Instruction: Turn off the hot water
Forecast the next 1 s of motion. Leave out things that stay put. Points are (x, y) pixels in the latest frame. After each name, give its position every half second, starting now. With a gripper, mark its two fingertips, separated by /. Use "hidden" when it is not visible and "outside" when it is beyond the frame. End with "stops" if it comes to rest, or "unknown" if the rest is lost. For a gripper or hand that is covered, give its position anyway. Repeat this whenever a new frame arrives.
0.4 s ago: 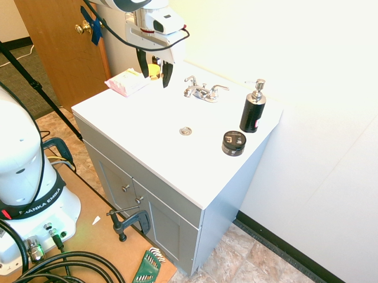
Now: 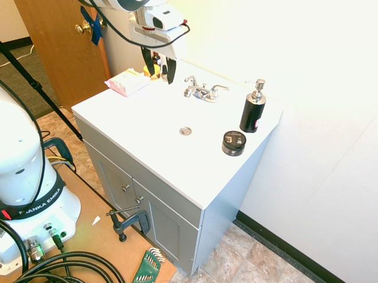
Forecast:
gripper: (170, 82)/(153, 73) (191, 70)/(177, 66) (201, 75)/(189, 72)

